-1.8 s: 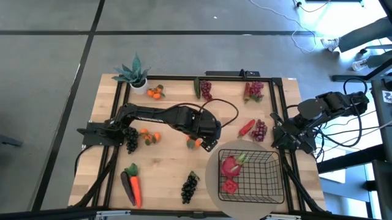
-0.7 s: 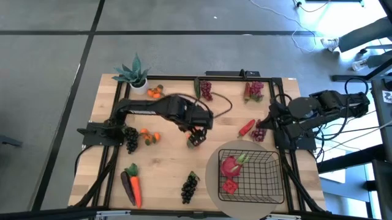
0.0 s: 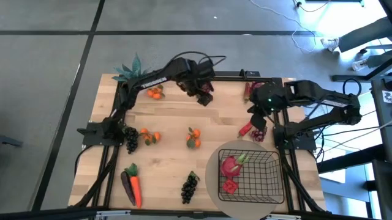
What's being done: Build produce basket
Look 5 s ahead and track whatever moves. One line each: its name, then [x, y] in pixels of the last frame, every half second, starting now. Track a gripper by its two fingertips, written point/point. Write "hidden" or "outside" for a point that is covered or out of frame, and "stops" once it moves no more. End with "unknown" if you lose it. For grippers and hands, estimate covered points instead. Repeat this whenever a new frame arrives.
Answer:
orange tangerine cluster with leaves: [194, 138] [194, 138] [194, 138] [194, 138] [194, 138] [194, 138] [194, 138] [195, 137] [202, 129] [208, 126] [213, 125]
robot's left gripper: [194, 95]/[204, 102] [190, 105]/[196, 116] [190, 124]/[194, 136] [190, 128]/[194, 140] [189, 131]/[194, 142] [190, 129]/[193, 140] [190, 132]/[191, 138] [190, 135]/[190, 135] [195, 127]/[195, 127] [207, 123]/[207, 123] [209, 120]/[209, 120]
robot's right gripper: [248, 111]/[248, 111] [250, 109]/[250, 109] [250, 109]/[250, 109] [250, 110]/[250, 110] [249, 112]/[249, 112] [248, 112]/[248, 112] [248, 112]/[248, 112] [248, 112]/[248, 112] [252, 116]/[252, 116] [246, 117]/[246, 117] [230, 120]/[229, 115]

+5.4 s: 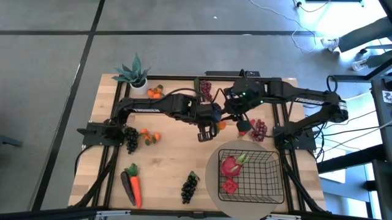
orange tangerine cluster with leaves: [217, 123] [218, 123] [219, 123] [219, 121] [218, 118] [218, 118] [217, 118] [217, 118] [218, 117] [218, 116] [225, 116]
robot's left gripper: [211, 120]/[211, 120] [212, 119]/[212, 119] [214, 118]/[214, 118] [214, 115]/[214, 115] [212, 114]/[212, 114] [212, 113]/[212, 113] [213, 113]/[213, 113] [214, 114]/[214, 114] [213, 114]/[214, 116] [213, 110]/[213, 114] [205, 104]/[205, 109]
robot's right gripper: [221, 120]/[219, 116] [217, 122]/[215, 118] [217, 122]/[215, 118] [223, 123]/[221, 118] [227, 123]/[225, 118] [227, 120]/[225, 114] [227, 126]/[222, 118] [224, 124]/[221, 118] [222, 122]/[221, 118] [223, 121]/[221, 118] [234, 122]/[232, 118]

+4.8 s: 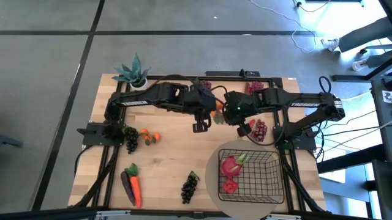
orange tangerine cluster with leaves: [218, 113] [236, 121] [258, 134] [256, 155] [252, 168] [248, 166] stops
robot's left gripper: [210, 107]/[210, 112] [198, 101]/[199, 106] [197, 113]/[199, 118] [204, 134]/[205, 139] [202, 143]/[202, 148] [203, 143]/[204, 148] [203, 148]/[203, 153] [203, 148]/[203, 153] [203, 148]/[203, 153] [201, 148]/[201, 153] [187, 145]/[188, 149]
robot's right gripper: [226, 119]/[225, 115] [243, 128]/[242, 124] [268, 144]/[267, 140] [265, 165]/[264, 161] [259, 180]/[258, 176] [254, 174]/[253, 170] [250, 173]/[250, 169] [250, 175]/[249, 170] [250, 176]/[249, 170] [255, 181]/[254, 176] [259, 182]/[258, 176]

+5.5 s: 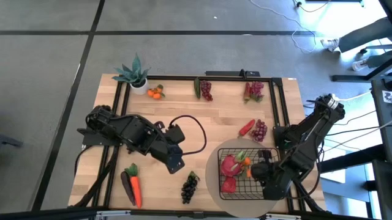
robot's left gripper: [177, 147]/[180, 151] [171, 157]/[174, 160] [151, 176]/[155, 178] [138, 174]/[142, 176] [126, 164]/[130, 165] [128, 160]/[132, 161] [129, 161]/[133, 162] [131, 163]/[135, 164] [136, 165]/[136, 165] [154, 160]/[154, 160] [182, 143]/[182, 143]
robot's right gripper: [255, 180]/[254, 174] [255, 178]/[254, 171] [251, 173]/[249, 166] [241, 170]/[239, 163] [235, 169]/[234, 162] [233, 167]/[231, 160] [232, 166]/[231, 159] [233, 167]/[231, 160] [233, 165]/[231, 158] [242, 161]/[240, 155] [252, 164]/[250, 157]

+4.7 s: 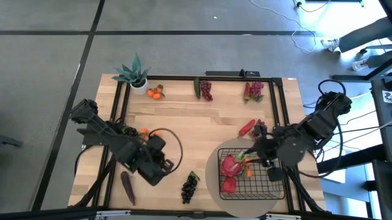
orange carrot: hidden hidden [211, 158] [222, 168] [225, 172] stops
robot's left gripper: [165, 153]/[165, 153] [196, 140]/[196, 140] [224, 154]/[224, 154] [235, 167]/[235, 167] [235, 170]/[235, 170] [235, 170]/[235, 170] [234, 173]/[234, 173] [233, 172]/[233, 172] [233, 172]/[233, 172] [233, 170]/[233, 174] [234, 159]/[234, 163]
robot's right gripper: [248, 162]/[246, 156] [254, 164]/[252, 157] [253, 155]/[253, 149] [255, 159]/[255, 152] stops

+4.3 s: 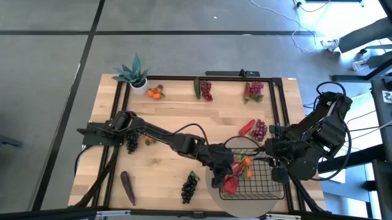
robot's left gripper: [233, 171]/[233, 174] [234, 163]/[234, 167] [225, 148]/[225, 152] [203, 133]/[205, 137] [202, 124]/[204, 127] [202, 112]/[204, 115] [194, 104]/[196, 107] [188, 99]/[190, 102] [186, 93]/[189, 96] stops
robot's right gripper: [255, 158]/[255, 152] [255, 159]/[255, 152] [257, 155]/[257, 149] [265, 145]/[266, 139] [265, 129]/[266, 124] [256, 119]/[255, 113] [241, 120]/[239, 115] [242, 127]/[241, 123] [241, 134]/[239, 131] stops

